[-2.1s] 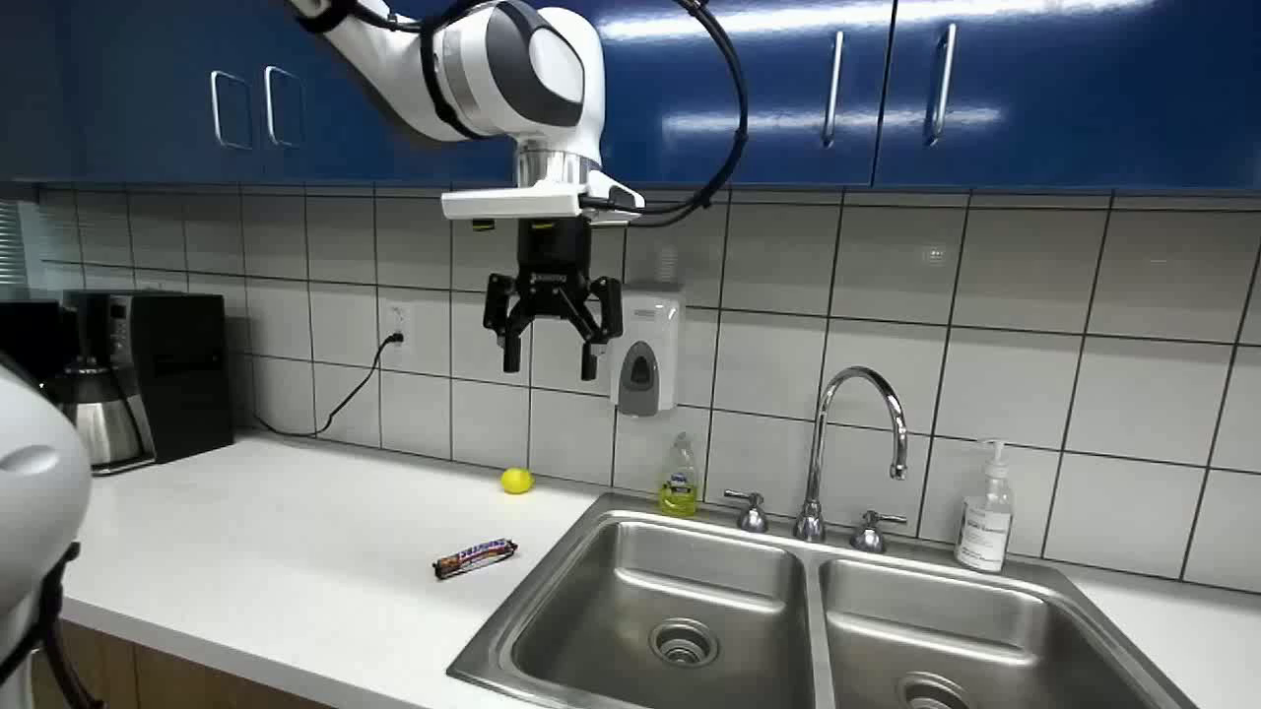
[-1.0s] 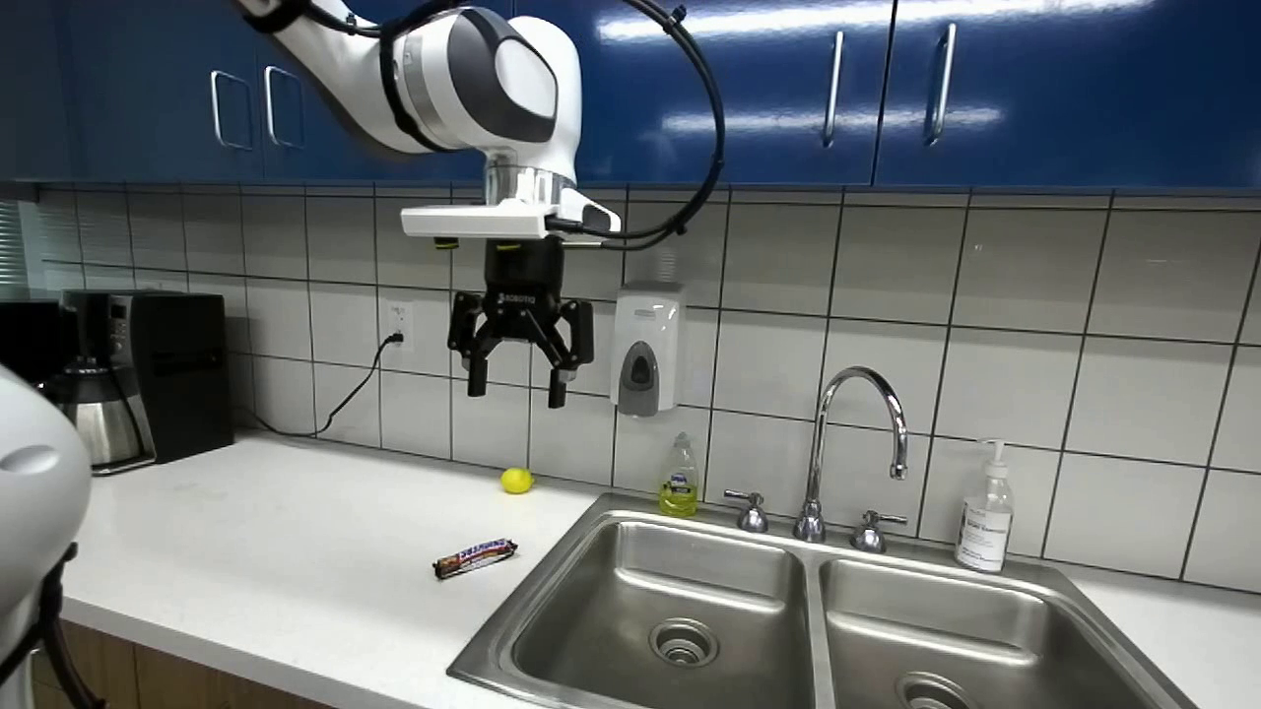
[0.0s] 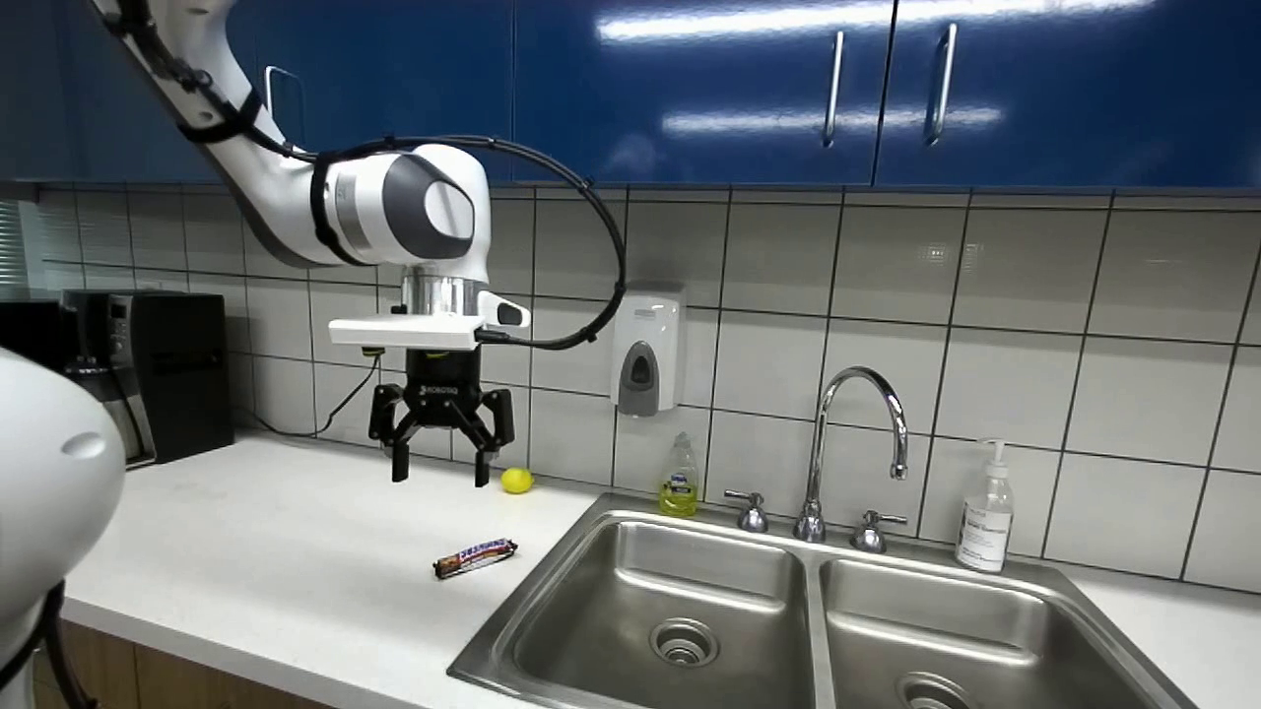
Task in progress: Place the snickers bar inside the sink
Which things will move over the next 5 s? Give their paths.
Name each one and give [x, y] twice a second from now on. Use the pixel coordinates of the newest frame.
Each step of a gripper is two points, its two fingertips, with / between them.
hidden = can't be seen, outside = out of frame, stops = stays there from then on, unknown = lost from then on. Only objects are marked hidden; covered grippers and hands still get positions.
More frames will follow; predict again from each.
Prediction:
gripper: [481, 485]/[404, 482] [495, 512]/[424, 511] [491, 517]/[426, 514] [490, 524]/[429, 521] [495, 531]/[436, 528] [493, 534]/[435, 530] [489, 543]/[440, 529] [493, 551]/[451, 534] [494, 553]/[456, 536] [501, 560]/[466, 542] [496, 564]/[473, 552]

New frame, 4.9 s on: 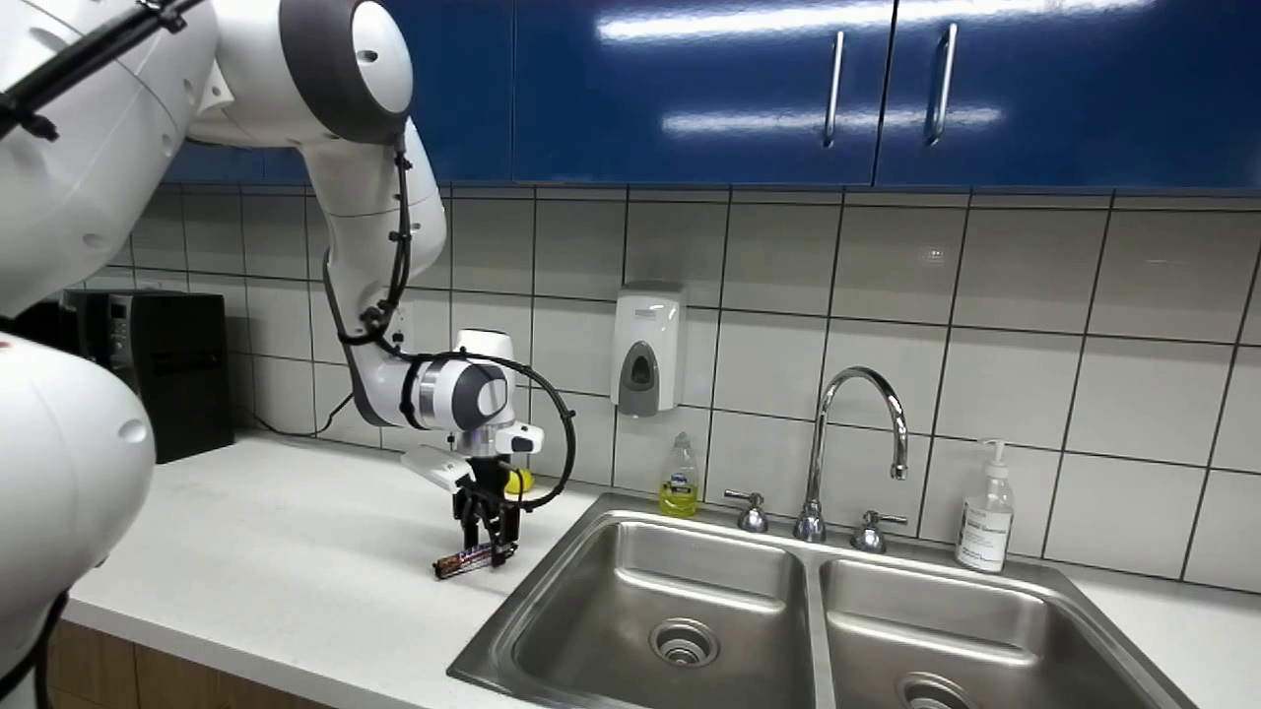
Snickers bar: [475, 557] [477, 559] [481, 546] [486, 531] [536, 534] [588, 538] [641, 557] [676, 609] [699, 649] [705, 678] [707, 688]
gripper: [499, 563]/[470, 549] [489, 562]/[481, 558] [490, 558]/[483, 555] [497, 532]/[491, 529] [520, 522]/[514, 519] [589, 533]/[583, 530] [653, 560]/[646, 556] [688, 613]/[680, 608] [711, 654]/[703, 649] [716, 684]/[708, 678] [717, 694]/[709, 688]

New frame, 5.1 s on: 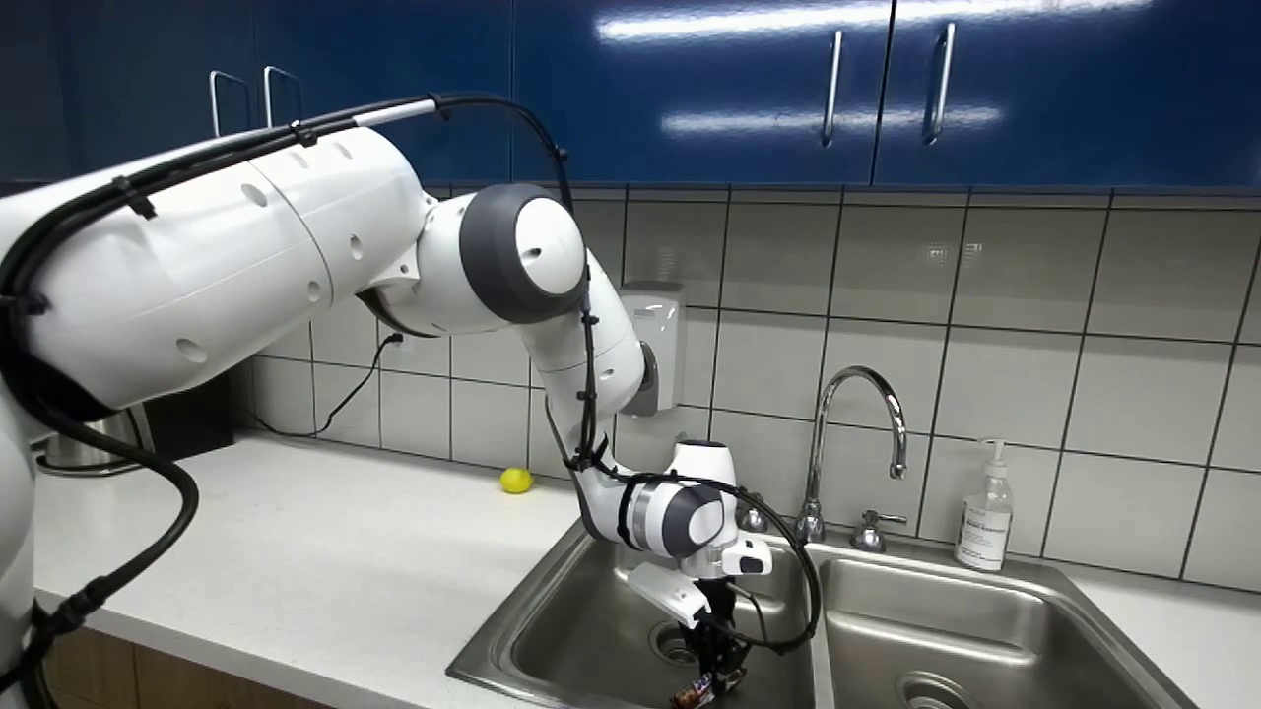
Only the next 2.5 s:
gripper: [720, 694]/[708, 686] [737, 689]/[700, 666] [744, 644]/[695, 624] [719, 592]/[665, 582] [688, 586]/[630, 577] [641, 598]/[574, 589]

